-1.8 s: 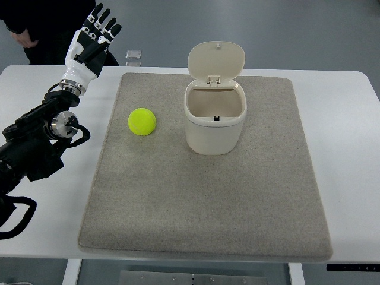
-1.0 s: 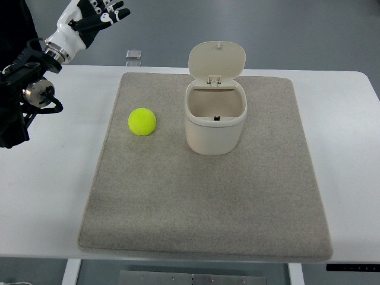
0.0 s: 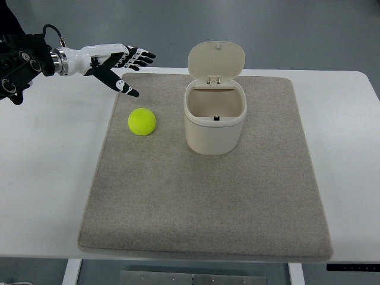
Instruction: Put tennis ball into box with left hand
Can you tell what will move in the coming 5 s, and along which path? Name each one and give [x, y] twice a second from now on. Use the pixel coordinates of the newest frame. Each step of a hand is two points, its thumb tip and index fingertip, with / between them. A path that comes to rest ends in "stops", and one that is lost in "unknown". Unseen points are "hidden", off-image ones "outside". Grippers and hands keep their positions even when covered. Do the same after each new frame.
black and white robot hand: [138, 96]/[156, 56] [133, 106]/[154, 70] [122, 117]/[148, 84] [125, 125]/[151, 91] [127, 130]/[153, 97] [132, 137]/[158, 105] [133, 141]/[159, 109] [134, 138]/[160, 105] [133, 138]/[159, 106] [136, 138]/[161, 107] [142, 138]/[165, 111]

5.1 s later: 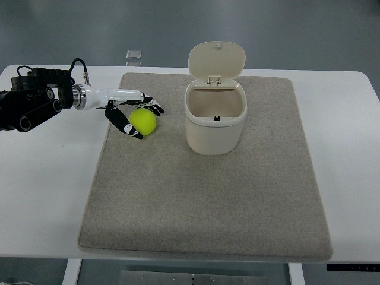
yellow-green tennis ball: [142, 122] [142, 122] [141, 121] [141, 94] [142, 39] hidden hidden [245, 7] [253, 43] [236, 75] [223, 92]
black and white robot hand: [142, 138]/[164, 113] [141, 137]/[160, 116] [143, 134]/[157, 118] [145, 106]/[156, 88] [150, 48]/[157, 27] outside outside [250, 11]/[265, 5] [255, 61]/[277, 32] [237, 91]/[258, 67] [224, 108]/[244, 86]

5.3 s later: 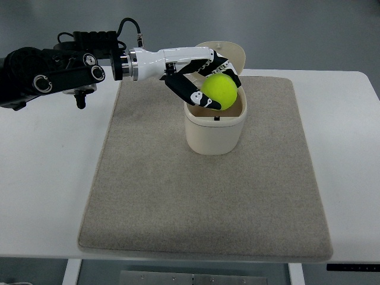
yellow-green tennis ball: [219, 92] [211, 94] [213, 92] [214, 90] [216, 89] [214, 101] [210, 118] stops
black and white robot hand: [221, 107]/[240, 85] [214, 109]/[231, 88] [216, 107]/[232, 85] [218, 105]/[234, 83] [219, 104]/[235, 81] [218, 106]/[239, 75] [232, 99]/[259, 55] [251, 88]/[279, 38] outside [98, 0]/[86, 0] [84, 1]/[69, 0]

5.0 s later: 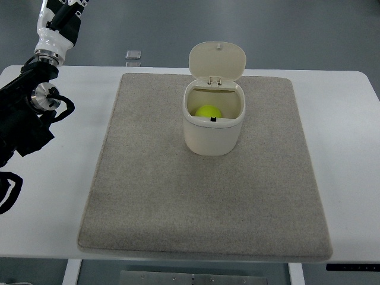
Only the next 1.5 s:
black and white robot hand: [83, 0]/[68, 0] [103, 15]/[83, 1] [101, 14]/[81, 0] [98, 15]/[78, 1]

